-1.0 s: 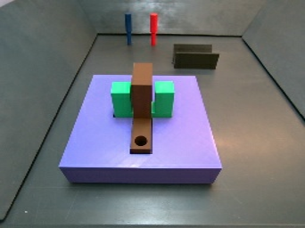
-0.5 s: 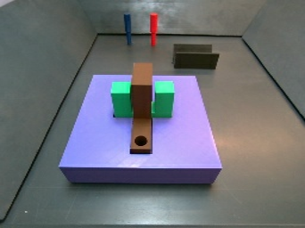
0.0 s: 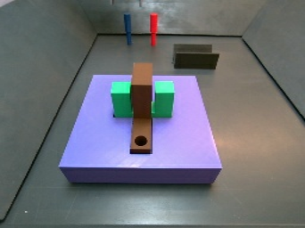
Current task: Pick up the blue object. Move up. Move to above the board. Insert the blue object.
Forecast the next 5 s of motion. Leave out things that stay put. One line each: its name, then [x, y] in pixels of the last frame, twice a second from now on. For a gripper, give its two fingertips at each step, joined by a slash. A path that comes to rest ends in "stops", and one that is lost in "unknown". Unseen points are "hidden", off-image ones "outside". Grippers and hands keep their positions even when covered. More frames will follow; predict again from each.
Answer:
blue peg: [128, 28] [128, 28] [128, 28] [125, 28] [125, 28] [125, 29] [125, 29] [126, 21] hidden hidden hidden
gripper: [140, 5]/[113, 3] [138, 11]/[112, 9] [137, 17]/[112, 15] [137, 22]/[112, 20] [131, 22]/[120, 21] [131, 22]/[120, 21] [131, 22]/[120, 21] [130, 7]/[118, 7] outside outside outside

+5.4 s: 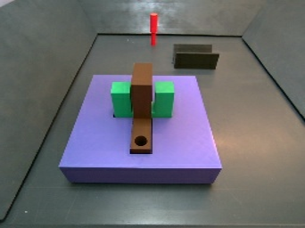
blue peg: hidden [140, 1] [125, 4] [99, 10] [83, 19] [103, 44] [123, 68] [139, 90] [141, 104] [142, 119] [142, 128]
gripper: outside outside outside outside outside outside [134, 39]/[95, 38] [158, 84]/[126, 83] [156, 95]/[126, 94] [154, 110]/[125, 108] [158, 127]/[132, 125]

